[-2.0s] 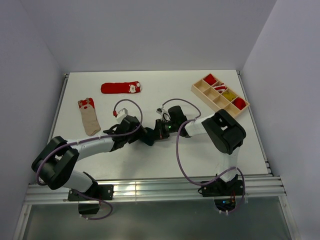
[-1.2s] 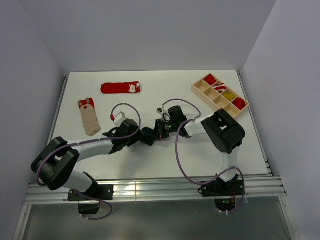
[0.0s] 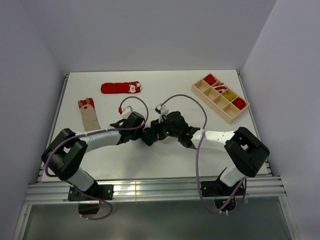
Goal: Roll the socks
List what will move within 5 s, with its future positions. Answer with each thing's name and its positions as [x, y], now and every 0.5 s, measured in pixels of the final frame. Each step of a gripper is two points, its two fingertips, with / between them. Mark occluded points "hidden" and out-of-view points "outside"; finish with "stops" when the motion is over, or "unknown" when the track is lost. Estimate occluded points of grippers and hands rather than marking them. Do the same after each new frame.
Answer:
robot's left gripper: [142, 134]/[143, 133] [144, 134]/[144, 133] [143, 133]/[144, 133] [137, 135]/[145, 132] [134, 135]/[144, 129] [138, 137]/[146, 131] [140, 137]/[147, 133] [144, 134]/[146, 133] stops
robot's right gripper: [146, 135]/[152, 131] [146, 143]/[152, 137] [146, 139]/[149, 136] [147, 138]/[147, 138] [149, 138]/[149, 138] [149, 138]/[149, 138] [149, 138]/[149, 138] [150, 137]/[151, 137] [149, 138]/[155, 135] [145, 142]/[152, 136] [148, 140]/[148, 140]

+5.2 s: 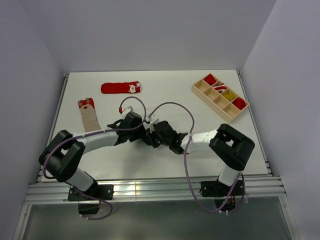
robot's left gripper: [139, 136]/[147, 133] [136, 136]/[145, 132] [137, 137]/[145, 132] [138, 135]/[145, 130] [142, 132]/[143, 131] [144, 132]/[146, 131] [145, 132]/[146, 131] [145, 132]/[146, 131] [144, 131]/[145, 131] [143, 130]/[145, 129] [129, 127]/[138, 121]
robot's right gripper: [148, 139]/[148, 139] [149, 138]/[149, 138] [148, 139]/[148, 139] [148, 140]/[148, 140] [149, 139]/[149, 139] [150, 136]/[157, 132] [146, 144]/[154, 136] [145, 144]/[152, 136] [145, 141]/[150, 136] [145, 140]/[149, 136] [150, 144]/[154, 140]

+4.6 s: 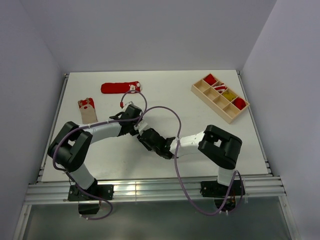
dark green sock: hidden hidden [153, 130] hidden hidden hidden [230, 113] [230, 111] [231, 108] [229, 108] [225, 109]
rolled red sock: [210, 79] [210, 79] [210, 79] [210, 79] [210, 79] [210, 79] [209, 79] [208, 78] [208, 77] [206, 77] [203, 78]
rolled yellow sock: [230, 95] [230, 95] [230, 95] [230, 95] [230, 95] [230, 95] [229, 95] [228, 93] [228, 91] [226, 92] [223, 93]
robot's left gripper: [140, 132]/[145, 129] [124, 121]/[133, 115] [93, 106]/[105, 96] [80, 109]/[97, 100] [78, 116]/[97, 107] stops
robot's right gripper: [146, 141]/[150, 137] [152, 144]/[156, 141] [170, 123]/[175, 122] [213, 104]/[218, 104] [224, 105]/[229, 107] [229, 111]/[234, 113] [229, 113]/[234, 114] [229, 110]/[234, 112] [231, 108]/[235, 109] [230, 109]/[234, 110] [223, 111]/[227, 112]

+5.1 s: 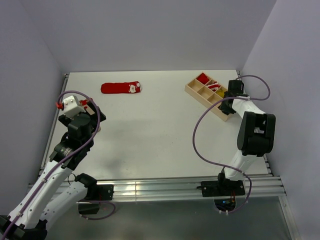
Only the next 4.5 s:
wooden compartment tray: [214, 97] [214, 98] [214, 98] [213, 103] stops
rolled red-and-white striped sock: [214, 86] [213, 88] [213, 88] [212, 93] stops
rolled yellow sock: [222, 94] [222, 94] hidden hidden hidden hidden hidden hidden [222, 100] [222, 100]
robot's left gripper: [79, 116]/[97, 107] [80, 116]/[98, 107] [79, 116]/[98, 107] [79, 116]/[97, 107] [80, 116]/[98, 107] [80, 116]/[98, 107] [81, 116]/[99, 108] [77, 116]/[95, 107] [59, 118]/[77, 107] [39, 130]/[56, 116]
robot's right gripper: [223, 111]/[227, 112] [223, 113]/[228, 114] [223, 113]/[228, 114] [221, 118]/[229, 119] [223, 114]/[230, 116] [224, 117]/[226, 118] [223, 117]/[226, 118] [232, 96]/[244, 101] [253, 94]/[273, 106] [254, 119]/[274, 130]

